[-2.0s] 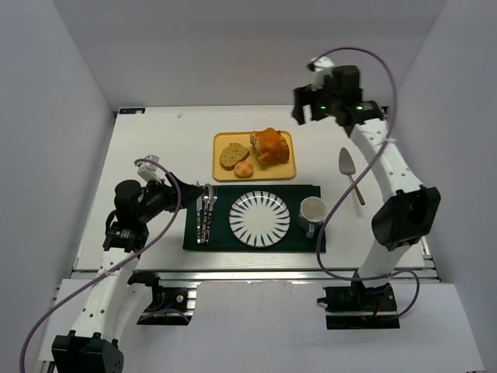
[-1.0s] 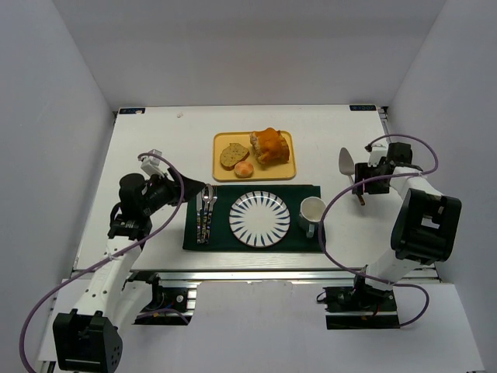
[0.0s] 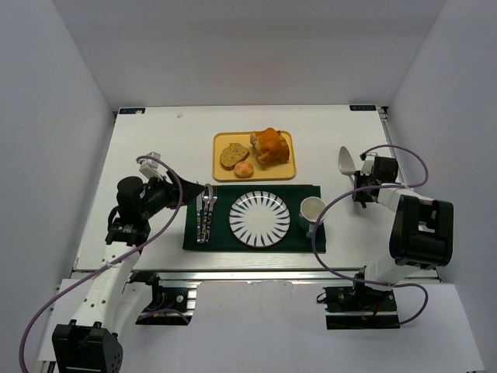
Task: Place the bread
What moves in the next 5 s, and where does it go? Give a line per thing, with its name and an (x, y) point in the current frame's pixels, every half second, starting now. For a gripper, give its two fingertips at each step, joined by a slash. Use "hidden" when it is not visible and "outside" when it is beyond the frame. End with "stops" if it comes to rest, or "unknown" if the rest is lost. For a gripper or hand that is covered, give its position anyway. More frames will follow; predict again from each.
metal cake server with wooden handle: (352, 174) (340, 148) (293, 154) (258, 162) (282, 172) (283, 175) (281, 173) (281, 169) (280, 169) (275, 167) (273, 166)
robot's left gripper: (193, 189)/(204, 186) (191, 190)/(202, 188) (190, 192)/(201, 190) (188, 194)/(200, 192) stops
robot's right gripper: (354, 195)/(358, 196) (348, 171)/(351, 170) (288, 157)/(289, 153) (289, 165)/(289, 161) (309, 172)/(309, 169) (307, 178)/(308, 175) (306, 176)/(307, 174) (305, 172)/(306, 169) (303, 174)/(304, 171) (296, 171)/(296, 169) (294, 169)/(294, 167)

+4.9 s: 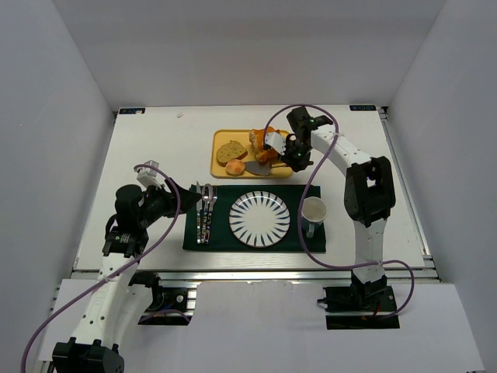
metal cake server with wooden handle: (273, 166) (273, 165) (274, 166) (271, 166) (260, 166) (254, 167) (251, 170) (250, 171) (255, 170) (270, 183) (273, 183)
small round bun: (235, 167) (235, 167) (235, 167) (233, 167) (227, 166) (227, 167) (224, 169) (223, 170) (229, 169) (244, 186) (248, 195)
robot's right gripper: (294, 171)/(295, 168) (294, 167)/(295, 164) (297, 169)/(298, 165) (293, 168)/(293, 165) (280, 168)/(280, 165) (273, 170)/(274, 167) (268, 174)/(268, 171) (269, 175)/(269, 172) (277, 174)/(277, 172) (295, 184)/(295, 181) (297, 180)/(296, 176)

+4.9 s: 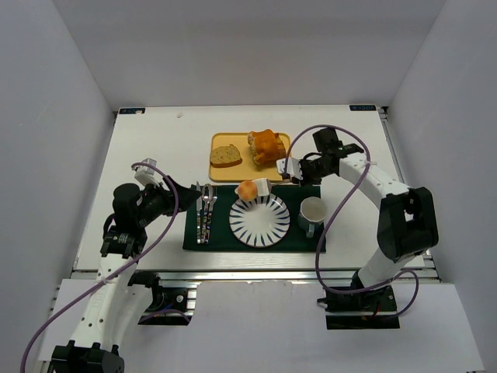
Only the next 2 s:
metal cake server with wooden handle: (274, 184) (271, 179) (299, 154) (359, 156) (359, 172)
small round bun: (247, 190) (253, 210) (256, 222) stops
robot's right gripper: (297, 182)/(296, 179) (297, 174)/(296, 171) (304, 156)/(305, 152) (362, 176)/(365, 176) (361, 192)/(365, 192)

